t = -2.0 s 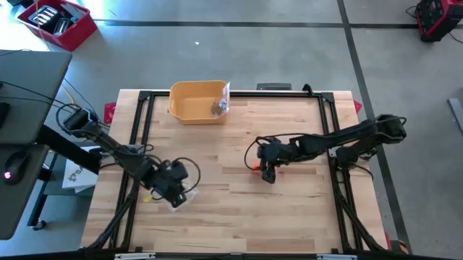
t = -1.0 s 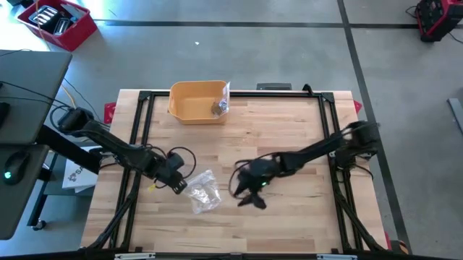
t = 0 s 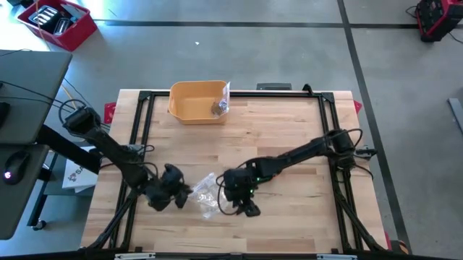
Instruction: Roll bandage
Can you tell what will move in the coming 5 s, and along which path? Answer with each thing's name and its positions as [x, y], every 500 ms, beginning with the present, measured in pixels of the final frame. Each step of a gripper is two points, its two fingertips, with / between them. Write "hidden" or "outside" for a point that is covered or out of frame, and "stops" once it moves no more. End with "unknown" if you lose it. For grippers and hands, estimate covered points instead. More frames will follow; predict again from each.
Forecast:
clear zip bag: [210, 195] [203, 189] [196, 198] [196, 197] [197, 196] [198, 194] [199, 193] [200, 187] [213, 181] [218, 188] [216, 194]
robot's left gripper: [190, 189]/[192, 193] [191, 196]/[194, 200] [199, 216]/[199, 223] [177, 211]/[176, 217] [178, 203]/[177, 214] [186, 208]/[184, 217] [192, 201]/[190, 209] [196, 206]/[196, 206] [211, 196]/[211, 196] [217, 200]/[217, 200] [219, 200]/[220, 201]
robot's right gripper: [238, 213]/[234, 207] [224, 187]/[224, 186] [234, 164]/[235, 163] [240, 177]/[241, 176] [237, 182]/[237, 181] [234, 184]/[234, 183] [234, 184]/[234, 183] [235, 188]/[235, 187] [228, 213]/[227, 210] [227, 201]/[225, 195] [226, 194]/[226, 194]

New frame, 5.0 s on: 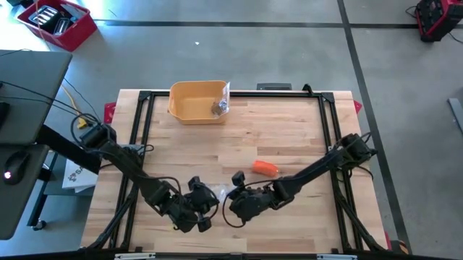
clear zip bag: [216, 194] [217, 192] [218, 191] [220, 190] [220, 189] [219, 177] [220, 178] [222, 178] stops
robot's left gripper: [219, 200]/[220, 201] [221, 187]/[224, 197] [221, 183]/[224, 191] [219, 183]/[221, 190] [210, 189]/[212, 194] [218, 179]/[218, 179] [215, 181]/[215, 182] stops
robot's right gripper: [226, 194]/[226, 194] [226, 192]/[226, 192] [226, 192]/[226, 192] [226, 192]/[226, 192] [225, 190]/[225, 190] [226, 196]/[226, 196] [223, 188]/[223, 186] [242, 194]/[240, 184] [262, 175]/[264, 166] [266, 175]/[268, 164] [268, 173]/[269, 169]

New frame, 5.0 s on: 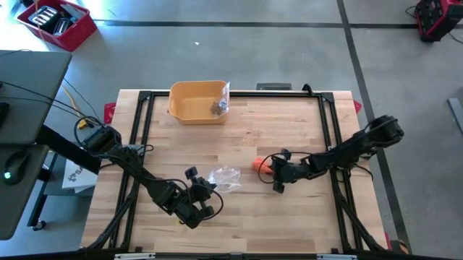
clear zip bag: [224, 179] [223, 177] [222, 175] [225, 175] [224, 175] [213, 167] [230, 174] [232, 176] [218, 164] [215, 159] [213, 160]
orange bandage roll: [264, 167] [250, 174] [239, 182] [238, 189] [235, 183] [235, 183] [239, 199] [229, 189] [232, 184] [231, 173] [224, 166]
robot's left gripper: [216, 184]/[216, 184] [213, 181]/[213, 181] [215, 179]/[215, 179] [216, 178]/[216, 179] [216, 180]/[216, 180] [219, 176]/[219, 176] [219, 175]/[219, 176] [220, 176]/[220, 176] [220, 175]/[220, 175] [222, 176]/[222, 176] [224, 180]/[224, 180]
robot's right gripper: [268, 173]/[269, 169] [258, 176]/[259, 174] [242, 187]/[242, 186] [243, 195]/[243, 193] [240, 189]/[241, 187] [240, 188]/[240, 187] [245, 202]/[245, 201] [234, 196]/[234, 194] [240, 190]/[241, 188] [234, 184]/[235, 183] [226, 172]/[227, 171]

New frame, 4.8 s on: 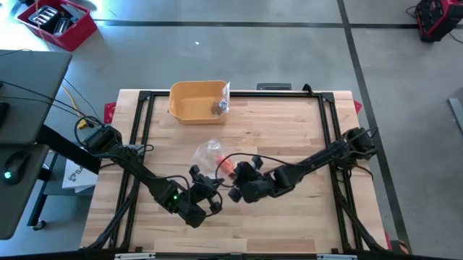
clear zip bag: [211, 159] [215, 162] [227, 175] [236, 186] [237, 189] [237, 190] [237, 190] [237, 191] [237, 191] [237, 193] [237, 195]
orange bandage roll: [226, 166] [221, 167] [229, 176] [238, 185] [238, 189] [238, 190] [238, 190] [238, 191] [238, 191] stops
robot's left gripper: [224, 179]/[224, 179] [226, 183]/[226, 183] [222, 179]/[222, 179] [230, 184]/[230, 184] [232, 186]/[232, 186] [230, 182]/[233, 188] [213, 188]/[215, 197] [218, 187]/[220, 195] [223, 187]/[224, 192] [225, 192]/[225, 192] [227, 196]/[227, 196]
robot's right gripper: [230, 172]/[231, 171] [224, 175]/[227, 170] [229, 186]/[233, 176] [238, 209]/[237, 198] [232, 197]/[232, 188] [237, 190]/[237, 190] [237, 190]/[237, 190] [236, 190]/[236, 190] [236, 191]/[236, 191] [236, 199]/[236, 197] [231, 204]/[232, 193]

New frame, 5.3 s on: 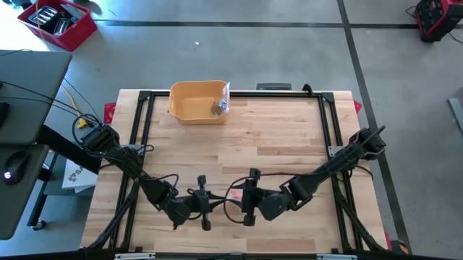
clear zip bag: [237, 196] [236, 200] [235, 204] [235, 205] [233, 204] [234, 206] [234, 204] [230, 205] [229, 206] [229, 207] [234, 205]
orange bandage roll: [237, 196] [235, 201] [233, 206] [232, 207] [230, 206] [232, 209] [232, 205] [227, 205] [227, 206] [229, 208] [234, 206]
robot's left gripper: [228, 199]/[228, 199] [228, 200]/[228, 200] [227, 201]/[227, 201] [227, 203]/[227, 203] [224, 204]/[224, 204] [224, 204]/[224, 204] [225, 204]/[225, 204] [221, 204]/[221, 204] stops
robot's right gripper: [229, 198]/[231, 188] [227, 201]/[227, 194] [230, 199]/[230, 198] [239, 196]/[239, 196] [245, 196]/[245, 195] [231, 206]/[230, 197] [234, 201]/[234, 200] [245, 200]/[245, 200] [247, 197]/[247, 196] [236, 206]/[236, 197] [237, 199]/[237, 199]

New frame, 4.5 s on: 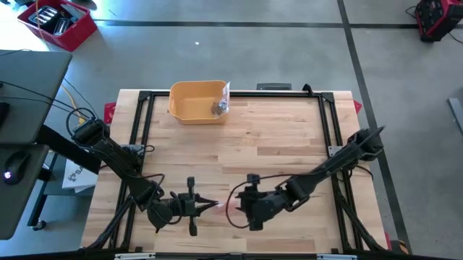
clear zip bag: [229, 207] [234, 205] [239, 203] [245, 201] [231, 158] [217, 114] [216, 102] [217, 94] [226, 100] stops
orange bandage roll: [229, 208] [234, 206] [238, 204] [243, 201] [232, 158] [221, 114] [218, 102] [218, 91] [224, 98] stops
orange plastic tray: [198, 103] [198, 103] [198, 103] [198, 103] [198, 103] [198, 103] [198, 103] [198, 103] [209, 105] stops
clear bag with brown roll: [221, 102] [221, 102] [221, 102] [221, 102] [221, 102] [221, 102] [221, 102] [222, 102] [232, 104] stops
robot's left gripper: [218, 203]/[218, 203] [218, 203]/[218, 203] [223, 189]/[224, 201] [238, 185]/[238, 198] [241, 187]/[241, 188] [212, 121]/[212, 121] [197, 86]/[197, 86] [218, 97]/[218, 97] [224, 97]/[230, 102] [197, 107]/[200, 112] [178, 124]/[178, 125]
robot's right gripper: [236, 206]/[236, 197] [237, 199]/[237, 199] [247, 193]/[247, 193] [247, 193]/[247, 193] [249, 195]/[249, 195] [269, 197]/[270, 194] [270, 199]/[271, 196] [271, 200]/[271, 197] [271, 199]/[271, 197] [287, 179]/[287, 179] [292, 173]/[292, 173]

